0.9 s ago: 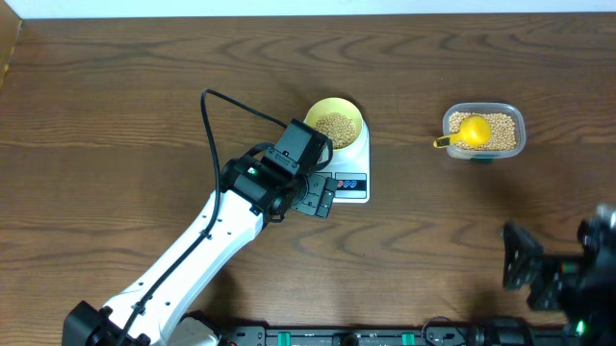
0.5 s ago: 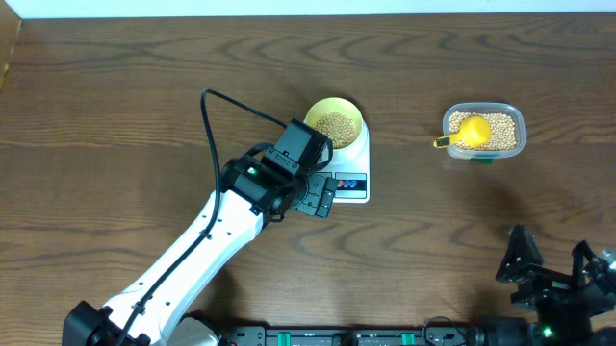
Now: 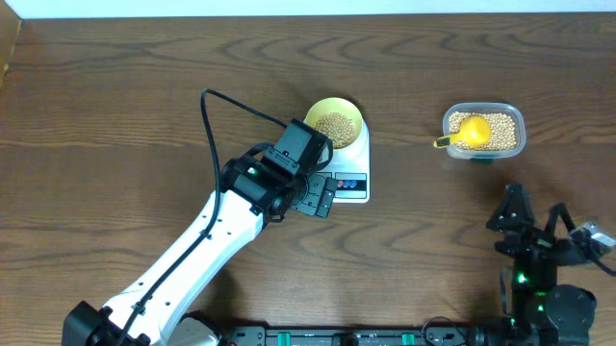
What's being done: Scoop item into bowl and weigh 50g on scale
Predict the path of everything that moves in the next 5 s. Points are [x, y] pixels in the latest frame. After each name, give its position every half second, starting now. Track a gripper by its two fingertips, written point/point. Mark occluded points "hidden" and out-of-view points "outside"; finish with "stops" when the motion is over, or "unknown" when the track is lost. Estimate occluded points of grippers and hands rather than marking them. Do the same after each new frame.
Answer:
robot's left gripper: [285, 179]/[326, 195] [285, 179]/[326, 195] [285, 179]/[326, 195] [286, 179]/[325, 195] [246, 154]/[298, 169] [151, 188]/[211, 183] [170, 185]/[224, 183] [185, 192]/[235, 193] [188, 197]/[237, 198] stops
robot's right gripper: [512, 182]/[555, 199] [472, 187]/[525, 189] [468, 190]/[519, 193] stops

